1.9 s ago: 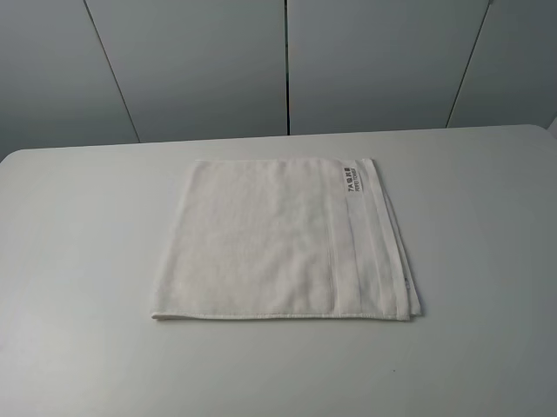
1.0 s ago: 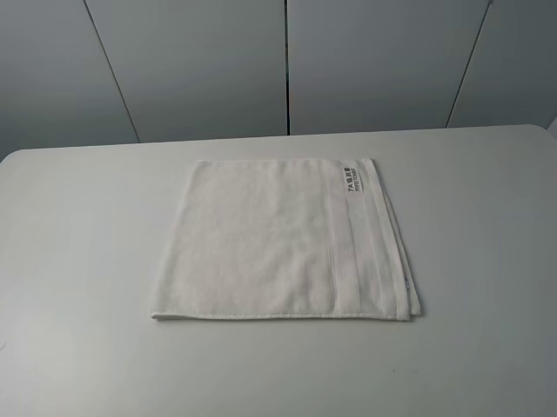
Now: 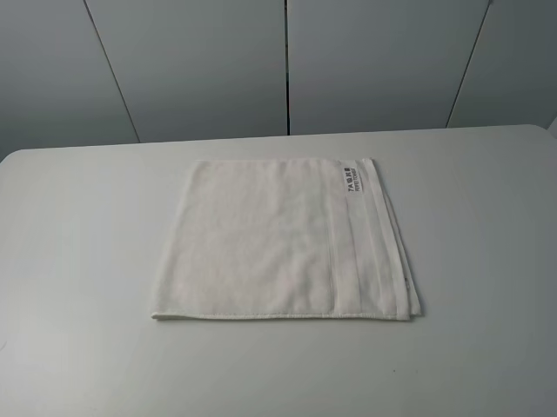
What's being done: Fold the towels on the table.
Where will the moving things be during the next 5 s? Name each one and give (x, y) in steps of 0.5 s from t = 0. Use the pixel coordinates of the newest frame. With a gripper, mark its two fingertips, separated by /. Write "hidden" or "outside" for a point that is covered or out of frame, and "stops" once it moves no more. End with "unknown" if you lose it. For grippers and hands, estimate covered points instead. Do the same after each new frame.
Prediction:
left gripper: outside outside outside outside (50, 108)/(50, 102) (103, 197)/(98, 159) (134, 257)/(130, 206) (145, 295)/(151, 245) (157, 333)/(171, 283) (162, 329)/(176, 280) (162, 329)/(177, 280)
right gripper: outside outside outside outside (516, 76)/(516, 70) (438, 123)/(438, 118) (396, 167)/(396, 157) (384, 211)/(384, 189) (372, 254)/(372, 222) (395, 293)/(388, 232) (396, 325)/(376, 258)

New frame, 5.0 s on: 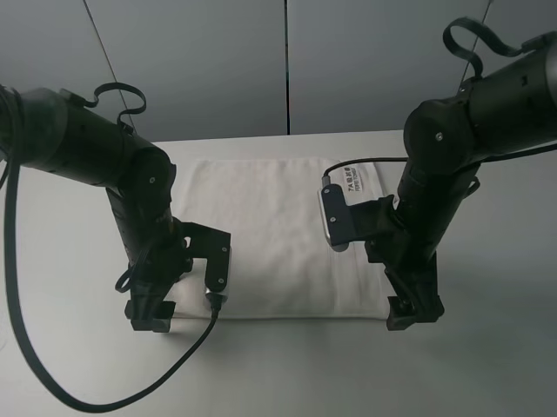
white towel: (284, 241) (284, 241) (284, 241) (284, 242) (286, 241) (289, 239) (288, 240) (287, 243) (285, 241) (286, 236) (290, 229)
left gripper: (162, 329)/(178, 280) (162, 329)/(178, 280) (162, 329)/(178, 280) (162, 329)/(178, 280) (166, 315)/(177, 282) (172, 294)/(177, 285) (172, 293)/(175, 287) (160, 296)/(164, 290) (159, 279)/(163, 273) (171, 266)/(173, 260) (191, 256)/(191, 249)
right gripper: (396, 328)/(375, 261) (404, 331)/(379, 265) (399, 319)/(383, 278) (394, 306)/(387, 291) (392, 301)/(388, 295) (392, 301)/(388, 295) (389, 302)/(385, 296) (399, 307)/(395, 300) (397, 299)/(394, 292) (397, 281)/(394, 274) (404, 262)/(402, 255)

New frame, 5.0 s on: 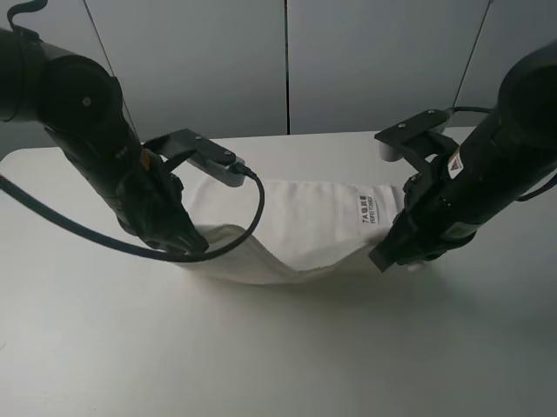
white towel: (290, 229) (291, 224) (295, 216) (293, 210) (295, 203) (293, 201) (290, 200) (293, 209) stops
left gripper: (191, 256)/(191, 249) (187, 232)/(190, 226) (191, 214)/(194, 208) (181, 200)/(184, 194) (184, 207)/(187, 202) (179, 195)/(183, 189) (177, 183)/(184, 177) (182, 182)/(196, 171) (179, 183)/(192, 171) (180, 192)/(149, 183) (185, 194)/(140, 184)
right gripper: (404, 262)/(402, 255) (401, 236)/(400, 230) (410, 213)/(407, 207) (406, 203)/(403, 197) (403, 184)/(400, 178) (399, 186)/(396, 180) (386, 182)/(380, 174) (364, 175)/(350, 164) (341, 164)/(327, 157) (334, 156)/(317, 150) (342, 152)/(326, 145)

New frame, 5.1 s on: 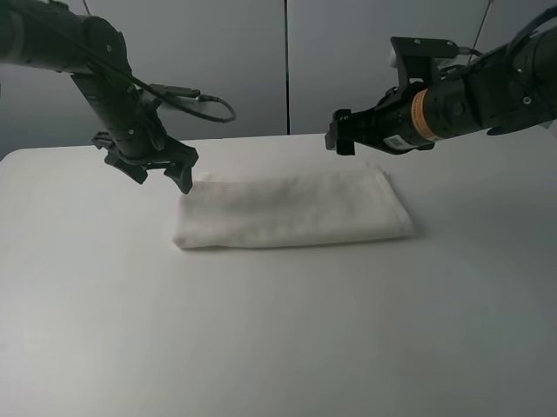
left gripper: (186, 193)/(142, 183) (186, 203)/(143, 194) (186, 213)/(144, 204) (186, 219)/(144, 210) stops
right gripper: (345, 152)/(329, 144) (345, 159)/(329, 151) (345, 167)/(328, 159) (344, 164)/(327, 156) (351, 147)/(336, 136) (375, 148)/(364, 129) (374, 163)/(384, 147) (358, 176)/(410, 163) (355, 187)/(405, 175) (355, 194)/(402, 183) (355, 203)/(399, 191)

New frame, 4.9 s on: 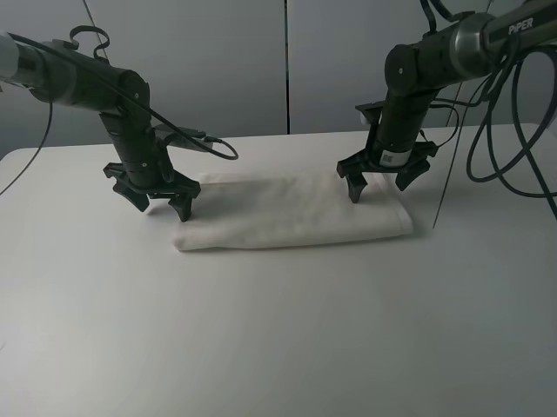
white towel: (293, 210) (292, 211) (292, 211) (285, 205) (278, 199) (263, 199) (246, 202) (235, 202) (229, 207) stops
left gripper: (184, 221)/(143, 211) (184, 221)/(143, 211) (184, 221)/(143, 211) (184, 221)/(143, 211) (184, 221)/(143, 211) (184, 221)/(142, 211) (183, 222)/(141, 210) (173, 196)/(130, 186) (164, 184)/(120, 176) (152, 171)/(108, 162) (139, 154)/(94, 144)
right gripper: (354, 202)/(400, 190) (358, 205)/(389, 194) (360, 203)/(370, 196) (337, 182)/(348, 176) (314, 160)/(326, 155) (280, 156)/(293, 152) (244, 157)/(256, 153) (229, 155)/(241, 151) (199, 123)/(234, 141) (207, 128)/(255, 142) (251, 167)/(302, 153)

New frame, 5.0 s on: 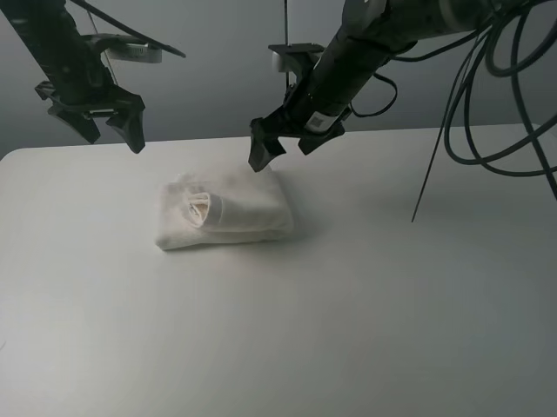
left gripper: (138, 153)/(93, 142) (81, 138)/(59, 135) (38, 127)/(33, 129) outside outside outside outside outside outside outside outside
right gripper: (255, 170)/(305, 154) (328, 143)/(368, 136) (411, 131)/(436, 128) (496, 155)/(496, 149) outside outside outside outside outside outside outside

